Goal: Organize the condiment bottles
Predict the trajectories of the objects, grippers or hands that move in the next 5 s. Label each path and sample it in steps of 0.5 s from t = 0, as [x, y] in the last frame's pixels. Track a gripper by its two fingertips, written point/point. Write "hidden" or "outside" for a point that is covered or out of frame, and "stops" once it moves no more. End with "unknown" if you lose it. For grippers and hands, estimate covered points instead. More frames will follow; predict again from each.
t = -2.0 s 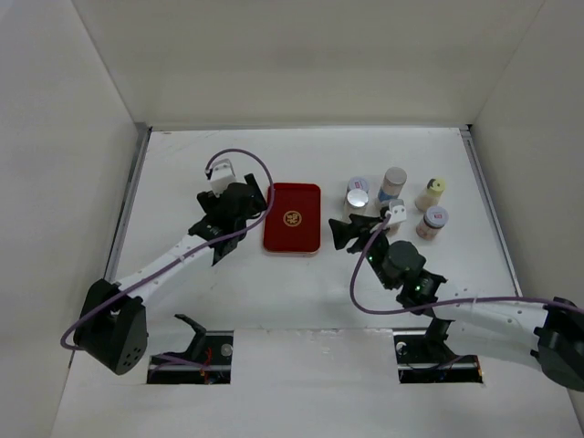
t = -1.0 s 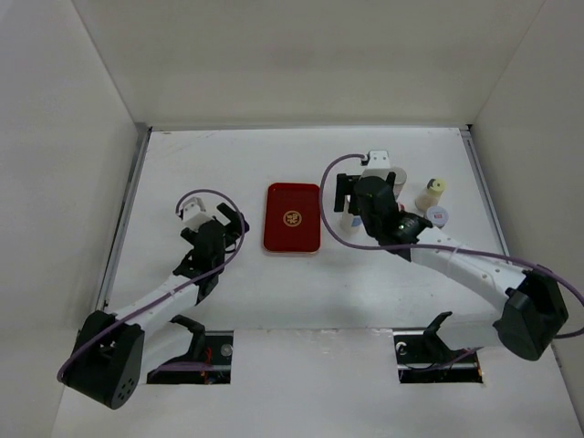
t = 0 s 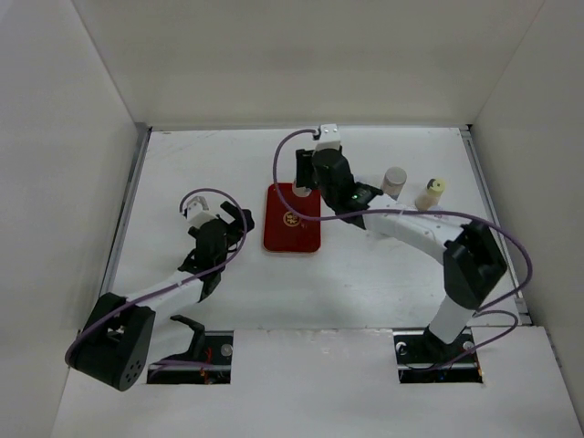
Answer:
tall silver-lidded white bottle: [304, 175] [289, 178] [282, 182] stops
short white-lidded jar: [356, 193] [356, 193] [356, 193] [356, 193] hidden hidden [306, 192] stops
tall silver-lidded blue-label bottle: [391, 186] [391, 186] [391, 186] [391, 186] [391, 186] [391, 186] [391, 186] [391, 186] [391, 186] [391, 186] [378, 188]
robot's right gripper: [299, 167]/[320, 164] [276, 173]/[295, 168] [272, 172]/[297, 166] [337, 169]/[364, 171] [347, 178]/[373, 181] [347, 185]/[368, 187] [299, 185]/[319, 182] [292, 184]/[316, 181] [361, 150]/[390, 157] [384, 171]/[410, 178] [363, 168]/[384, 171]

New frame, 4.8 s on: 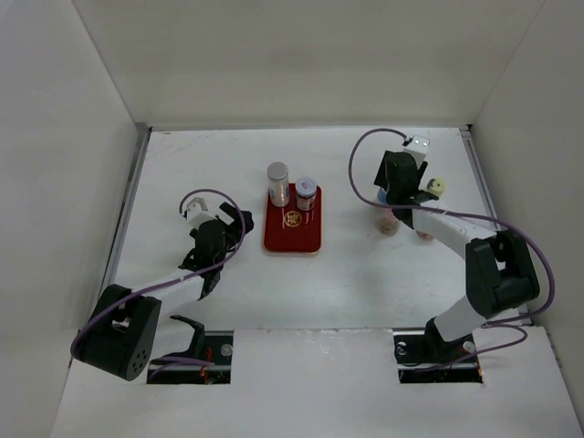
tall silver-lidded blue-label bottle: [391, 185] [361, 193] [332, 200] [306, 206] stops
pink-capped spice bottle: [391, 218] [391, 218] [391, 218] [391, 218] hidden hidden hidden hidden [270, 220] [273, 214] [277, 209]
robot's right gripper: [385, 171]/[405, 177] [325, 185]/[346, 183] [297, 196]/[317, 191] [295, 192]/[315, 188] [304, 188]/[334, 183] [383, 192]/[411, 201] [388, 201]/[403, 206] [337, 218]/[353, 217] [256, 207]/[272, 201] [266, 192]/[281, 186] [262, 198]/[283, 191]

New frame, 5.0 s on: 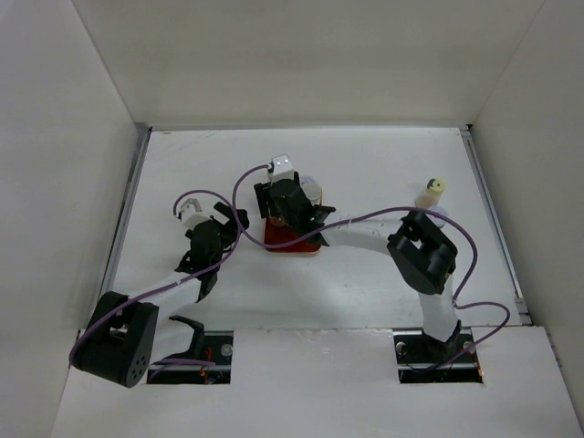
short white-lidded jar: [432, 223] [432, 223] hidden hidden hidden [308, 229] hidden [277, 226] stops
robot's right gripper: [262, 198]/[284, 191] [268, 177]/[293, 170] [431, 187]/[444, 195] [427, 207]/[454, 223] [411, 210]/[430, 221] [320, 222]/[342, 221] [273, 218]/[294, 213] [266, 215]/[293, 207] [398, 163]/[428, 176] [423, 177]/[447, 190] [421, 179]/[436, 187]

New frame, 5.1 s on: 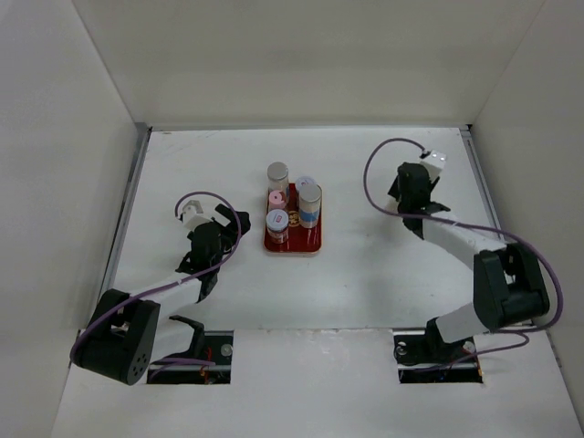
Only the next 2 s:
robot's left gripper: [225, 230]/[246, 213] [224, 230]/[245, 213] [220, 231]/[240, 213] [216, 232]/[238, 214] [214, 231]/[237, 212]
robot's right gripper: [399, 184]/[415, 190] [318, 212]/[334, 211] [294, 226]/[316, 220] [332, 197]/[362, 198] [360, 199]/[386, 209]

